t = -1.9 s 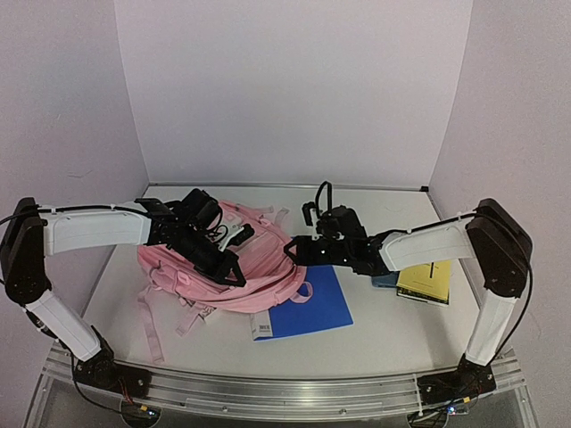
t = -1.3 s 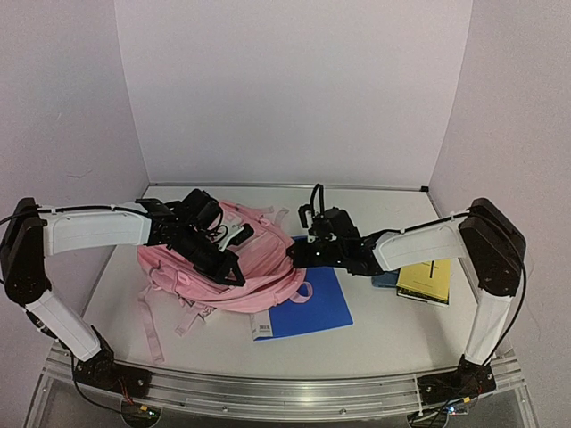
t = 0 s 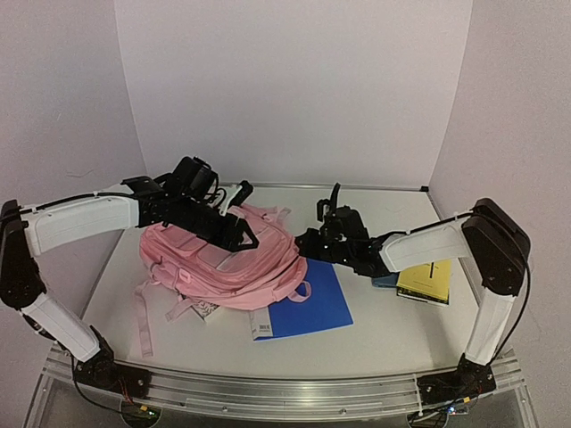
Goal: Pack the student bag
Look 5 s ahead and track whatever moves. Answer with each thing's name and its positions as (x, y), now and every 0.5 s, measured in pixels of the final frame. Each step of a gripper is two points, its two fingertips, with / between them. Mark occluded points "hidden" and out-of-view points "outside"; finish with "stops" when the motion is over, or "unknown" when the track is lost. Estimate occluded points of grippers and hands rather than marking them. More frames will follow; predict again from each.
pink backpack: (223, 256) (224, 258) (225, 259) (226, 259) (227, 260) (228, 263) (230, 266) (231, 265) (232, 264) (225, 259) (204, 245)
left gripper: (259, 243)/(256, 247) (296, 258)/(293, 261) (297, 262)/(293, 267) (297, 261)/(293, 265) (293, 259)/(290, 262) (281, 253)/(279, 257) (270, 242)/(267, 245) (260, 229)/(257, 233) (250, 216)/(247, 220) (235, 203)/(232, 207) (213, 195)/(211, 199)
right gripper: (295, 239)/(296, 243) (294, 239)/(295, 243) (295, 239)/(296, 243) (297, 239)/(298, 243) (298, 238)/(299, 241) (297, 231)/(297, 235) (301, 222)/(302, 225) (295, 217)/(296, 221) (289, 213)/(291, 216) (291, 203)/(294, 210) (315, 193)/(322, 210)

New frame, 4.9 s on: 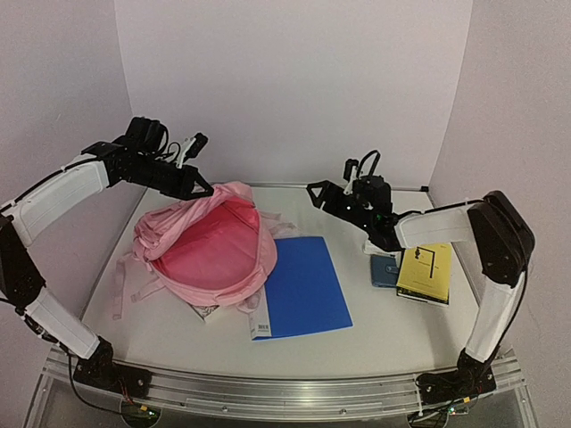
pink backpack: (207, 246) (195, 243) (191, 242) (185, 239) stops
blue folder: (296, 286) (296, 286) (296, 286) (296, 286) (296, 286) (296, 286) (296, 285) (297, 281) (299, 276) (305, 266) (307, 266)
left gripper: (213, 191)/(211, 195) (211, 205)/(209, 209) (209, 210)/(207, 213) (208, 218)/(206, 221) (208, 221)/(206, 225) (208, 221)/(206, 225) (208, 221)/(206, 225) (211, 219)/(208, 223) (216, 216)/(211, 221) (229, 204)/(213, 221) (250, 216)/(235, 234)
right gripper: (307, 185)/(315, 203) (338, 215)/(342, 228) (350, 249)/(354, 256) (295, 285)/(305, 301) (257, 315)/(272, 336) (261, 322)/(273, 337) (268, 323)/(276, 336) (272, 319)/(277, 329) (273, 311)/(277, 319) (303, 280)/(307, 285) (305, 278)/(303, 286)

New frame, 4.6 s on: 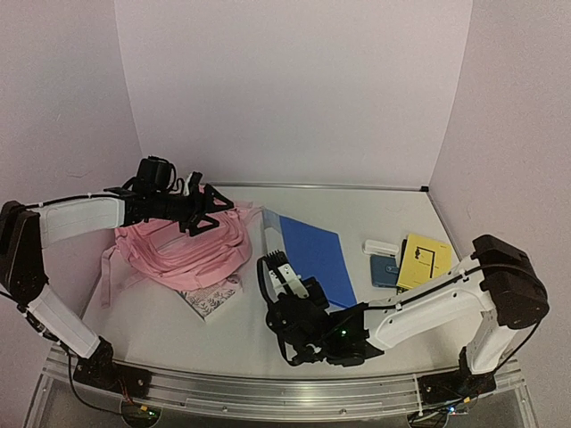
blue folder: (307, 265) (307, 267) (306, 268) (303, 261) (295, 243) (270, 247) (270, 264) (274, 279) (310, 243) (357, 201) (367, 205)
left gripper: (235, 206)/(219, 224) (254, 219)/(239, 236) (273, 232)/(259, 248) (283, 236)/(273, 248) (276, 227)/(273, 230) (246, 222)/(243, 225) (245, 235)/(242, 238) (249, 247)/(245, 250) (244, 236)/(240, 240) (235, 234)/(228, 237) (228, 249)/(218, 249)
right gripper: (307, 278)/(310, 284) (304, 278)/(301, 287) (301, 278)/(291, 290) (291, 272)/(293, 280) (277, 253)/(311, 250) (310, 202)/(331, 216) (309, 215)/(324, 225) (307, 234)/(314, 237) (335, 210)/(338, 213) (375, 182)/(378, 185) (385, 189)/(388, 191)

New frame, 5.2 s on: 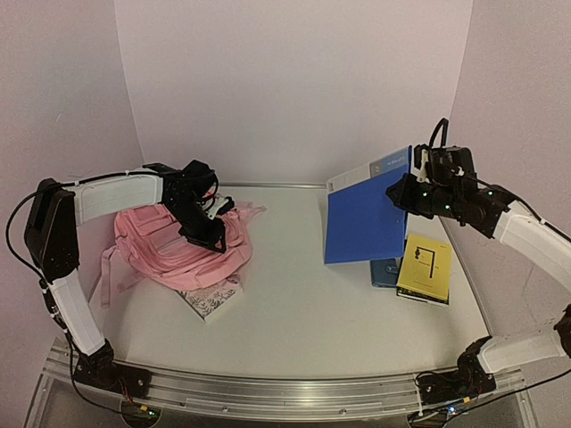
pink backpack: (183, 238) (183, 238) (183, 238) (185, 239) (196, 238) (206, 239) (210, 241) (212, 242) stops
blue folder: (368, 207) (368, 207) (368, 206) (367, 206) (344, 207) (308, 224) (282, 239) (268, 229) (254, 224) (238, 238) (227, 240)
left gripper: (226, 251)/(215, 250) (223, 255)/(217, 256) (220, 255)/(217, 258) (221, 241)/(218, 243) (227, 204)/(224, 208) (234, 183)/(232, 187) (238, 185)/(236, 188) (240, 187)/(238, 191) stops
right gripper: (385, 191)/(388, 193) (386, 191)/(389, 194) (387, 191)/(389, 194) (387, 189)/(389, 192) (374, 187)/(377, 190) (345, 202)/(348, 205) (316, 217)/(319, 220) (296, 210)/(299, 214) (277, 209)/(279, 213) (259, 229)/(261, 233) (241, 234)/(242, 238)

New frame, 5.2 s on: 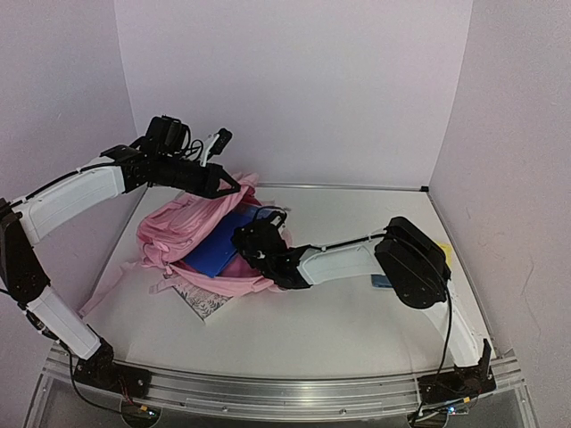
pink backpack: (213, 241) (217, 243) (217, 245) (217, 245) (215, 243) (211, 240) (212, 236) (216, 233) (215, 229) stops
left gripper: (241, 187)/(239, 192) (240, 187)/(238, 191) (239, 186)/(237, 189) (238, 185)/(236, 189) (238, 185)/(236, 189) (238, 185)/(236, 189) (244, 184)/(242, 188) (258, 181)/(257, 185) (255, 191)/(249, 198) (209, 228)/(198, 244) (175, 254)/(160, 275)
right gripper: (233, 234)/(234, 238) (241, 221)/(241, 227) (248, 232)/(248, 241) (251, 248)/(252, 256) (246, 252)/(247, 259) (236, 248)/(236, 255) (241, 236)/(242, 245) (266, 215)/(269, 228) (268, 228)/(278, 245) (250, 258)/(262, 270) (234, 281)/(248, 290)

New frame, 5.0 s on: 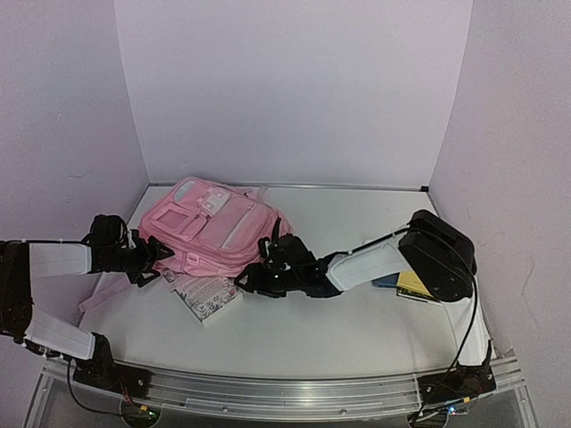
pink backpack: (212, 228) (214, 228) (217, 229) (221, 230) (223, 231) (226, 231) (230, 232) (232, 233) stops
white book with floral cover: (202, 291) (202, 291) (203, 292) (209, 296) (211, 297) (216, 300) (226, 305) (235, 297) (251, 259) (267, 221) (279, 193)
left gripper: (175, 254)/(160, 275) (178, 261)/(165, 279) (182, 270)/(171, 286) (191, 281)/(177, 300) (197, 285)/(183, 302) (205, 291)/(191, 306) (216, 301)/(201, 315) (224, 297)/(209, 311) (233, 265)/(221, 281) (243, 234)/(232, 252) (250, 211)/(241, 230)
right gripper: (234, 282)/(247, 291) (226, 283)/(240, 292) (227, 290)/(241, 298) (243, 306)/(255, 313) (241, 301)/(253, 307) (239, 299)/(253, 307) (241, 306)/(257, 315) (247, 302)/(263, 312) (264, 270)/(278, 279) (281, 238)/(292, 247) (294, 214)/(302, 224)

